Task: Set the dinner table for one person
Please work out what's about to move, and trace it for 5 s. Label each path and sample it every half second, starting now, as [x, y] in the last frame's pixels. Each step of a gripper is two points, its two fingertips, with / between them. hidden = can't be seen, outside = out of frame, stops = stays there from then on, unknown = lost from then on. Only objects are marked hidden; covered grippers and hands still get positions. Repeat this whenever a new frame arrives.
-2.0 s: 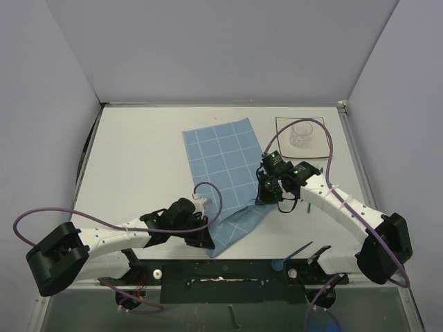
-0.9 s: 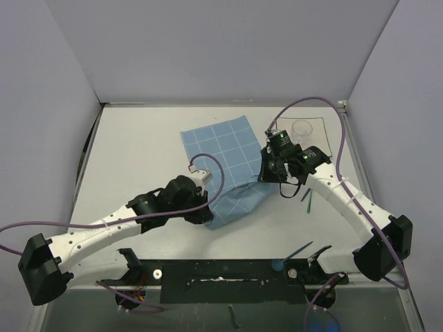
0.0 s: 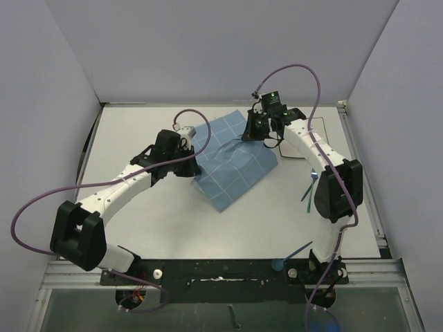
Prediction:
blue checked cloth placemat: [230, 160] [229, 155] [227, 149] [225, 145] [223, 143] [219, 144] [212, 141] stops
robot's left gripper: [199, 171]/[200, 171] [197, 149]/[198, 149] [196, 151]/[197, 150] [191, 147]/[192, 146] [188, 150]/[189, 149] [188, 153]/[189, 152] [186, 131]/[187, 131] [183, 133]/[183, 133] [176, 141]/[185, 139] [162, 125]/[181, 122] [191, 144]/[192, 144]
robot's right gripper: [243, 139]/[245, 139] [240, 128]/[241, 128] [233, 117]/[234, 117] [232, 108]/[232, 109] [229, 117]/[229, 118] [227, 123]/[228, 124] [225, 111]/[225, 111] [225, 119]/[225, 120] [225, 117]/[226, 125] [228, 124]/[232, 132] [232, 132]/[232, 133]

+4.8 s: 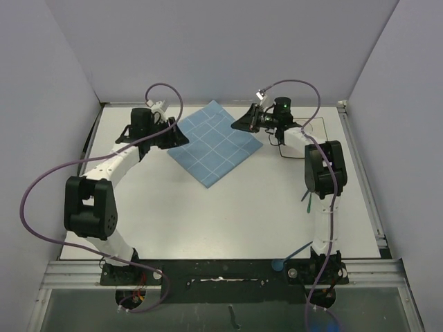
blue checked cloth placemat: [213, 143] [213, 143] [213, 143] [226, 147] [238, 152] [234, 169] [231, 176] stops
robot's left gripper: [180, 141]/[188, 140] [209, 151]/[210, 151] [224, 160]/[224, 160] [226, 170]/[227, 170] [221, 182]/[222, 182] [223, 206]/[224, 205] [224, 213]/[225, 212] [226, 217]/[227, 217] [230, 221]/[231, 221] [229, 216]/[232, 216] [211, 195]/[215, 194]
robot's right gripper: [232, 126]/[233, 126] [240, 132]/[241, 132] [259, 143]/[261, 143] [252, 153]/[253, 153] [258, 192]/[260, 191] [267, 197]/[269, 197] [272, 160]/[282, 160] [266, 160]/[275, 160] [261, 164]/[269, 165] [260, 163]/[261, 163] [259, 153]/[260, 153]

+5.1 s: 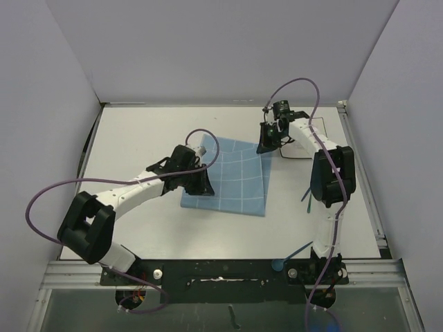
blue checked cloth placemat: [230, 177] [236, 170] [240, 164] [241, 160] [238, 157] [237, 156] stops
robot's left gripper: [210, 193]/[213, 193] [199, 189]/[202, 188] [196, 175]/[204, 171] [201, 169]/[209, 165] [201, 170]/[207, 166] [198, 152]/[198, 152] stops
robot's right gripper: [259, 152]/[260, 152] [267, 138]/[268, 138] [268, 131]/[270, 131] [262, 122]/[263, 122] [245, 124]/[246, 124] [244, 123]/[245, 124] [245, 123]/[246, 123] [241, 119]/[242, 119] [235, 114]/[236, 114] [235, 124]/[236, 125] [238, 120]/[243, 121]

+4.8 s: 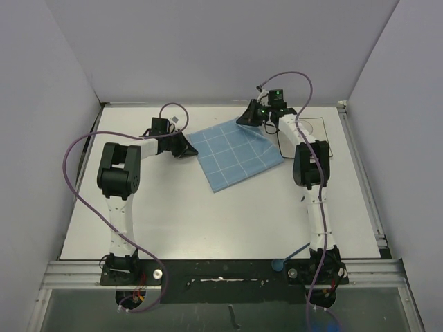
blue checked cloth placemat: [235, 154] [236, 154] [237, 154] [238, 154] [238, 154] [232, 158] [219, 166] [201, 177] stops
robot's left gripper: [196, 154]/[197, 153] [197, 154]/[197, 153] [199, 155]/[200, 154] [193, 163]/[194, 163] [197, 159]/[198, 159] [208, 160]/[209, 159] [193, 169]/[194, 169] [186, 172]/[187, 172] [166, 177]/[172, 176] [166, 187]/[171, 186] [167, 173]/[172, 171]
robot's right gripper: [238, 122]/[239, 122] [238, 120]/[250, 125] [243, 107]/[257, 109] [253, 129]/[254, 130] [237, 159]/[238, 159] [230, 163]/[231, 163] [190, 184]/[191, 183] [194, 179]/[206, 175] [223, 180]/[242, 172] [228, 174]/[240, 169] [234, 147]/[244, 145]

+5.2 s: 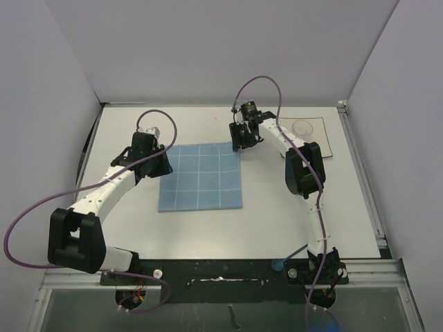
blue checked cloth placemat: [201, 177] [202, 174] [203, 173] [203, 174] [203, 173] [203, 173] [202, 178] [207, 176] [210, 169] stops
robot's left gripper: [166, 171]/[172, 170] [168, 171]/[173, 170] [168, 174]/[173, 173] [169, 175]/[174, 174] [170, 179]/[174, 178] [171, 179]/[175, 178] [171, 183]/[175, 181] [172, 184]/[176, 182] [172, 186]/[175, 185] stops
robot's right gripper: [234, 149]/[242, 148] [234, 144]/[235, 144] [227, 136]/[229, 136] [229, 146]/[232, 146] [227, 144]/[228, 144] [221, 140]/[222, 139] [240, 155]/[241, 155] [242, 153]/[244, 153] [227, 135]/[228, 135] [226, 145]/[227, 146] [227, 137]/[229, 137]

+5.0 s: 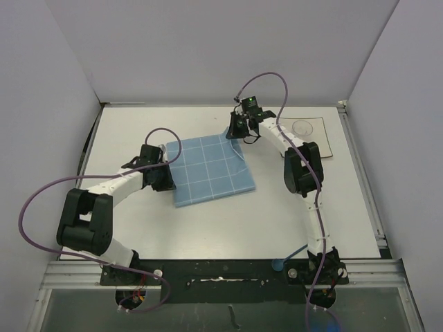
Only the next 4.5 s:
robot's left gripper: [172, 188]/[175, 187] [172, 189]/[175, 188] [175, 188]/[177, 187] [191, 182]/[191, 182] [202, 189]/[202, 188] [202, 195]/[203, 195] [201, 196]/[202, 196] [196, 197]/[197, 197] [177, 160]/[178, 160] [169, 176]/[170, 176]
robot's right gripper: [228, 137]/[229, 137] [225, 135]/[241, 137] [239, 131]/[243, 131] [233, 162]/[234, 162] [208, 186]/[209, 186] [214, 201]/[215, 202] [215, 200]/[216, 200] [214, 197]/[214, 197] [212, 158]/[217, 154] [241, 162]/[242, 161]

